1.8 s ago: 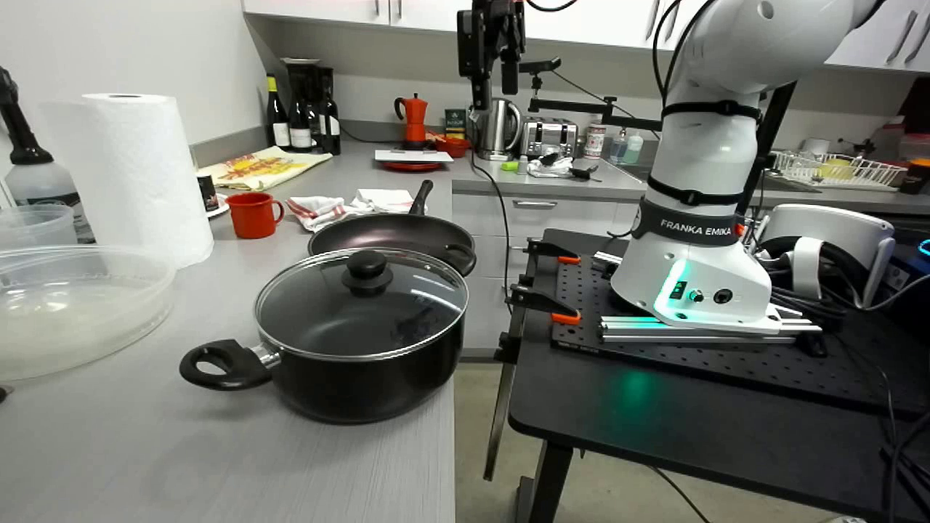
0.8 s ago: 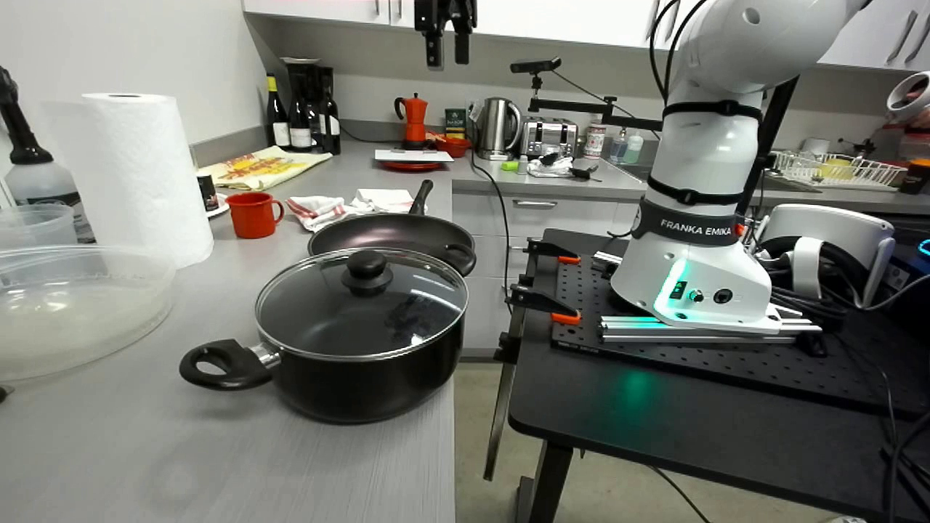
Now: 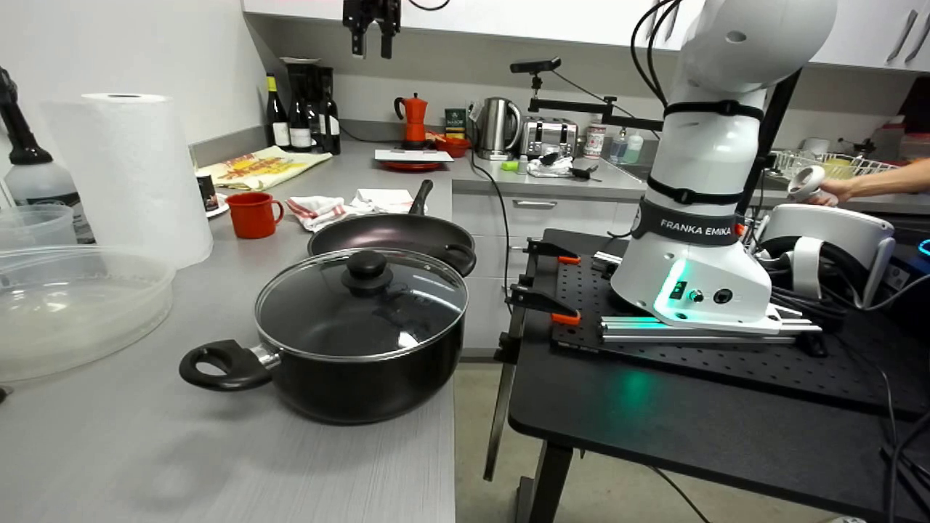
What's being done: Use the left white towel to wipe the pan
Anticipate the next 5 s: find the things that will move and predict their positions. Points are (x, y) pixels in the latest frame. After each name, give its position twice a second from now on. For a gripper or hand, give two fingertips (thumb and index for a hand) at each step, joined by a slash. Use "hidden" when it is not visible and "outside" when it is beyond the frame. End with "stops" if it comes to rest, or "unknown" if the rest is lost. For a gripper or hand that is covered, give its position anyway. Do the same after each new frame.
white towel with red stripes: (321, 214) (321, 214) (321, 214) (321, 214) (321, 214) (321, 214) (322, 214) (323, 214) (323, 212) (321, 192) (336, 176)
human hand: (814, 180)/(804, 198) outside outside outside outside outside outside outside outside (908, 202)/(894, 219) outside
gripper: (387, 57)/(362, 59) (350, 102)/(326, 103) (338, 138)/(317, 141) (336, 170)/(317, 175) (338, 187)/(318, 195) (333, 204)/(314, 213) (331, 209)/(313, 219) (328, 214)/(319, 218) (324, 213)/(320, 214) (312, 186)/(307, 188) (317, 152)/(313, 153)

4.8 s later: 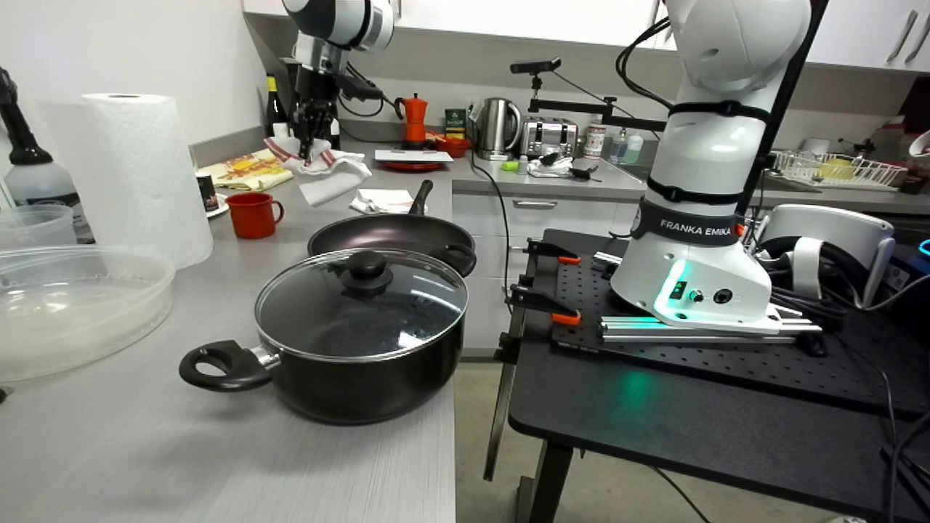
white towel with red stripes: (320, 170) (361, 184) (391, 200) (402, 216) (413, 233) (416, 244) (412, 248) (405, 256) (403, 260) (400, 264) (388, 243)
gripper: (310, 161)/(306, 162) (341, 158)/(338, 159) (391, 200)/(390, 203) (402, 214)/(402, 217) (408, 236)/(409, 240) (414, 253)/(414, 256) (410, 253)/(411, 257) (398, 262)/(400, 266) (395, 276)/(399, 280) (395, 280)/(400, 284) (382, 247)/(384, 252)

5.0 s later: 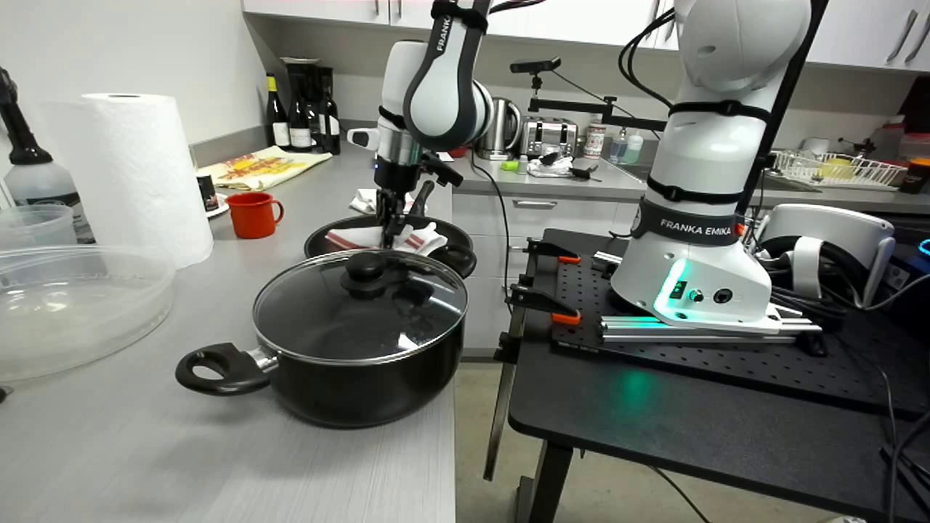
white towel with red stripes: (388, 243) (392, 221) (389, 230) (385, 241) (367, 253) (363, 261) (377, 254) (391, 246) (396, 237) (396, 242) (396, 259)
gripper: (382, 247)/(384, 252) (383, 213)/(384, 217) (386, 226)/(387, 230) (379, 243)/(380, 247) (357, 260)/(359, 265) (355, 274)/(358, 279) (374, 280)/(378, 284) (384, 251)/(386, 255) (390, 226)/(390, 230) (388, 245)/(389, 248) (388, 270)/(391, 274)

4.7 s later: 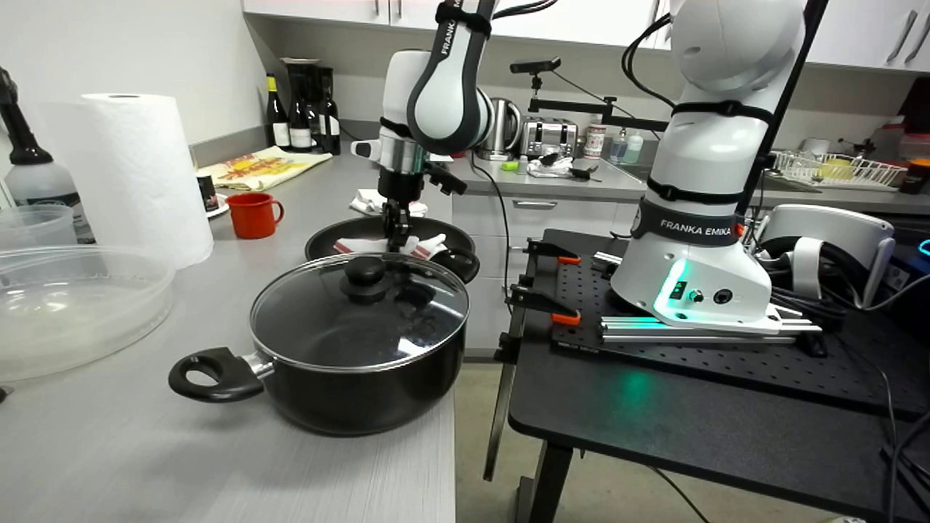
white towel with red stripes: (394, 251) (398, 265) (395, 258) (392, 250) (382, 245) (370, 243) (357, 239) (342, 231) (329, 205) (325, 179) (331, 170)
gripper: (388, 259)/(390, 263) (391, 278)/(395, 282) (392, 275)/(396, 279) (386, 256)/(389, 260) (374, 252)/(377, 256) (358, 246)/(360, 251) (349, 242)/(350, 246) (331, 228)/(333, 233) (318, 203)/(319, 209) (316, 153)/(314, 157) (325, 139)/(322, 142)

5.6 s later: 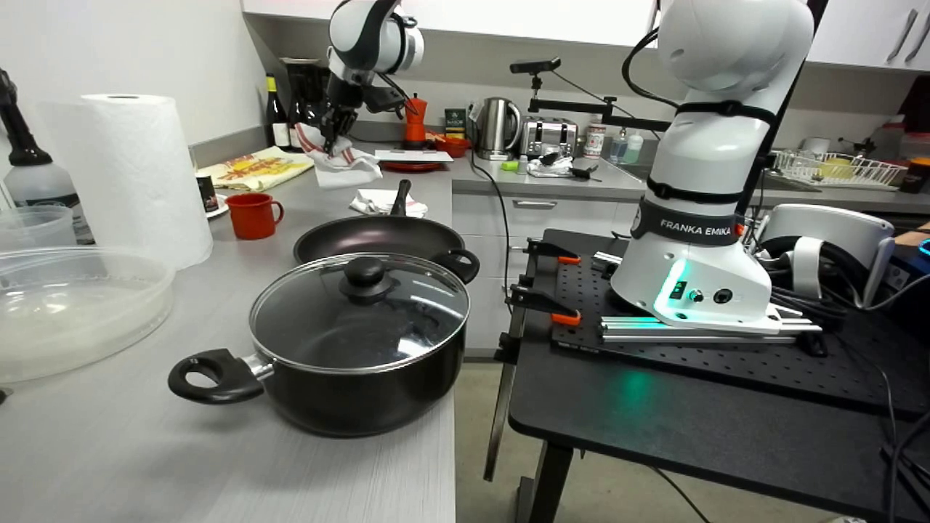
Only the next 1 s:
white towel with red stripes: (339, 160) (335, 193) (330, 206)
gripper: (331, 151)/(327, 152) (331, 184)/(327, 186) (329, 202)/(318, 208)

